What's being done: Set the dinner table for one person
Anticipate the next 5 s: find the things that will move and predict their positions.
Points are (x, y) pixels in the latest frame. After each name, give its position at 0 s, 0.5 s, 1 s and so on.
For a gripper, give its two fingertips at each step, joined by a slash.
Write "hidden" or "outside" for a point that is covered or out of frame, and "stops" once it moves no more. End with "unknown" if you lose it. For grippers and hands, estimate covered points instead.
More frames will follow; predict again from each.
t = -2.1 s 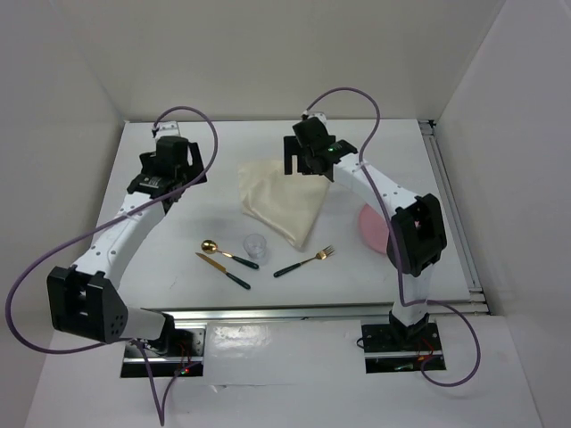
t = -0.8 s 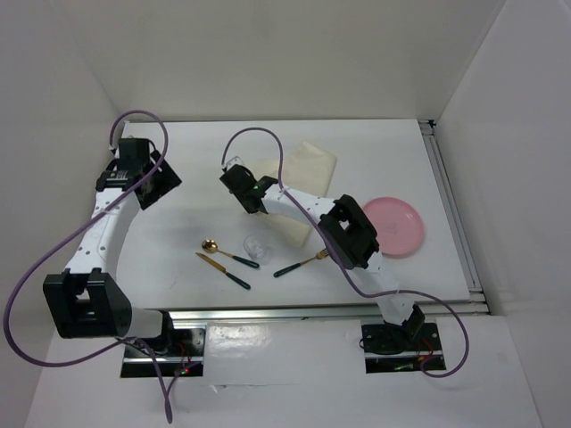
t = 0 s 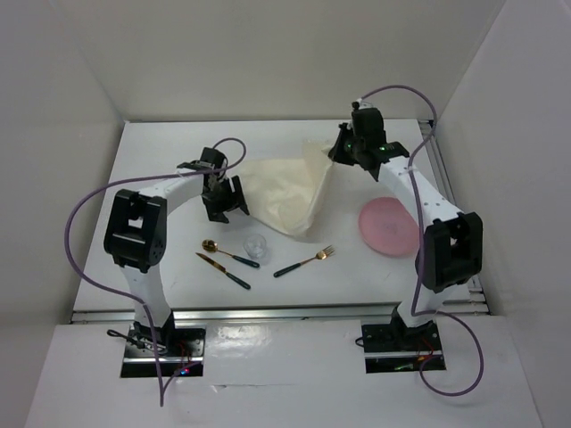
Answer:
cream cloth placemat: (287, 188) (291, 190) (292, 185) (281, 172) (272, 185) (272, 187) (271, 178) (269, 151) (284, 158) (280, 143) (284, 146)
robot's left gripper: (228, 221)/(247, 213) (249, 210)/(269, 203) (253, 192)/(253, 192) (221, 139)/(244, 130) (190, 198)/(210, 190) (205, 218)/(221, 209) (218, 188)/(218, 188) (201, 131)/(201, 131) (198, 137)/(198, 137) (209, 106)/(209, 106) (219, 134)/(220, 133)
robot's right gripper: (330, 155)/(330, 155) (334, 174)/(334, 174) (339, 157)/(339, 157) (330, 183)/(330, 183) (325, 195)/(325, 195) (324, 197)/(324, 197) (325, 184)/(325, 184) (329, 141)/(329, 141) (346, 112)/(346, 112) (346, 89)/(346, 89) (345, 131)/(347, 132)

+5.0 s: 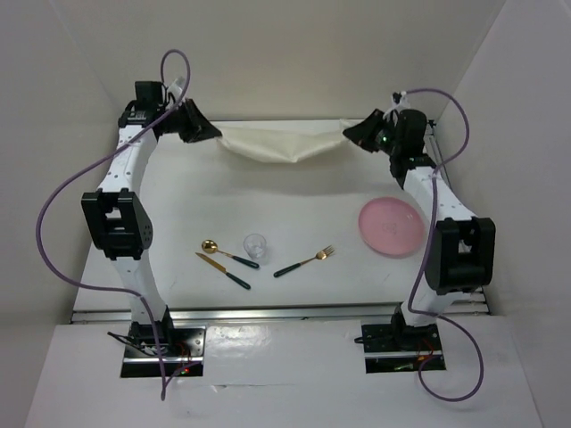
cream cloth placemat: (284, 144) (285, 184) (285, 184) (285, 184) (279, 188) (276, 195) (276, 198) (276, 198) (276, 198) (280, 199) (285, 201)
robot's left gripper: (219, 134)/(220, 133) (197, 178)/(208, 170) (213, 199)/(220, 196) (229, 212)/(235, 210) (220, 213)/(225, 211) (217, 216)/(222, 214) (212, 219)/(217, 217) (218, 218)/(222, 216) (219, 218)/(222, 216) (225, 222)/(229, 221) (221, 219)/(229, 216)
robot's right gripper: (345, 132)/(347, 133) (350, 176)/(367, 186) (348, 183)/(348, 183) (345, 203)/(345, 203) (334, 212)/(334, 212) (337, 228)/(337, 228) (347, 222)/(347, 222) (348, 239)/(348, 239) (344, 230)/(344, 230) (338, 222)/(339, 222) (370, 203)/(380, 209)

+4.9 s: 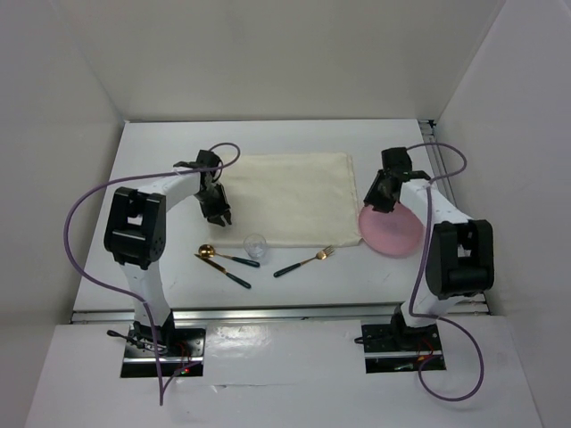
pink plate: (391, 226) (391, 226) (391, 226) (391, 226) (391, 226) (382, 194) (309, 178) (283, 188) (283, 195) stops
robot's left gripper: (224, 224)/(229, 222) (215, 192)/(224, 189) (212, 192)/(221, 189) (213, 192)/(222, 189) (217, 192)/(226, 190) (221, 188)/(230, 185) (202, 187)/(210, 184) (190, 181)/(198, 178) (191, 182)/(199, 179) (191, 176)/(199, 173) (189, 173)/(197, 171)
robot's right gripper: (366, 204)/(373, 208) (373, 220)/(383, 227) (374, 240)/(387, 258) (379, 236)/(387, 259) (383, 249)/(385, 260) (395, 224)/(395, 224) (328, 170)/(328, 170) (311, 199)/(311, 199) (307, 201)/(313, 204) (304, 181)/(324, 186) (250, 231)/(271, 223)

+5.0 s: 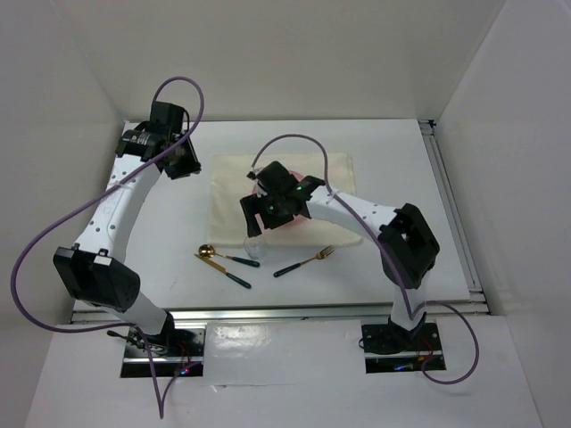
clear glass: (255, 246) (255, 246) (272, 221) (308, 167) (325, 160) (331, 163) hidden (335, 165) stops
gold spoon with dark handle: (228, 256) (228, 256) (228, 256) (228, 256) (228, 256) (228, 256) (228, 256) (228, 256) (228, 256) (230, 252) (224, 245)
robot's left gripper: (189, 173)/(197, 170) (189, 173)/(197, 171) (189, 173)/(197, 171) (191, 174)/(199, 171) (193, 180)/(201, 177) (196, 183)/(204, 180) (190, 216)/(197, 212) (179, 192)/(186, 186) stops
robot's right gripper: (250, 234)/(270, 225) (255, 242)/(268, 235) (267, 225)/(267, 224) (323, 162)/(324, 162) (337, 166)/(338, 166) (330, 157)/(351, 161) (273, 200)/(291, 193) (238, 260)/(250, 244) (241, 261)/(246, 254) (242, 260)/(244, 257) (237, 252)/(239, 249)

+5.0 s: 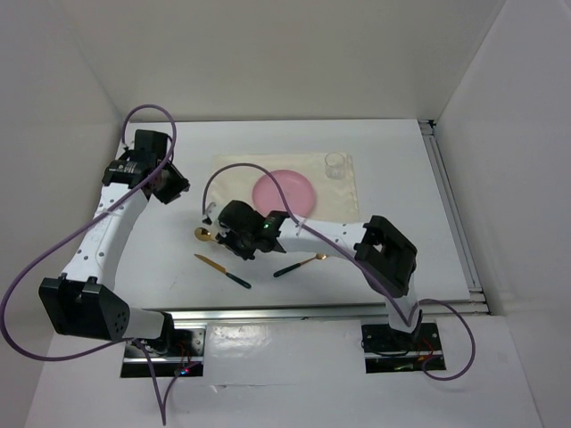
gold spoon with dark handle: (224, 244) (290, 208) (328, 203) (333, 207) stops
gold fork with dark handle: (304, 261) (304, 261) (304, 261) (304, 261) (304, 261) (304, 261) (304, 261) (303, 261) (266, 213) (234, 191) (230, 199)
robot's left gripper: (178, 194)/(185, 188) (177, 193)/(185, 186) (192, 214)/(205, 205) (193, 218)/(210, 207) (202, 236)/(217, 228) (283, 252)/(299, 262) (292, 263)/(303, 274) (292, 271)/(293, 272) (276, 204)/(277, 205) (232, 201)/(233, 201) (217, 205)/(238, 203)
robot's right gripper: (237, 252)/(239, 249) (290, 217)/(294, 216) (333, 217)/(337, 217) (326, 211)/(344, 212) (280, 234)/(299, 229) (360, 208)/(378, 219) (375, 209)/(394, 222) (379, 209)/(397, 222) (368, 199)/(387, 208) (279, 247)/(296, 237) (241, 280)/(254, 263)

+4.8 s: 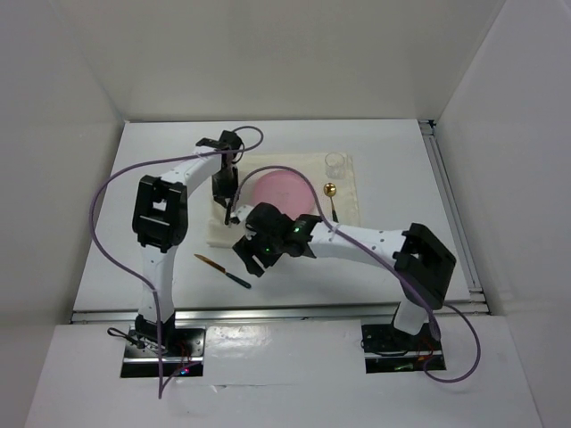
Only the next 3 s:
gold knife with dark handle: (223, 271) (223, 271) (224, 252) (290, 213) (321, 206) (323, 212) (324, 213)
robot's left gripper: (226, 206)/(233, 206) (206, 189)/(227, 186) (168, 166)/(188, 157) (166, 161)/(186, 151) (178, 169)/(197, 160) (185, 169)/(203, 161) (196, 164)/(215, 156)
robot's right gripper: (249, 270)/(263, 254) (232, 287)/(242, 273) (236, 273)/(238, 270) (300, 201)/(303, 200) (322, 217)/(325, 217) (314, 211)/(335, 212) (394, 170)/(419, 187)

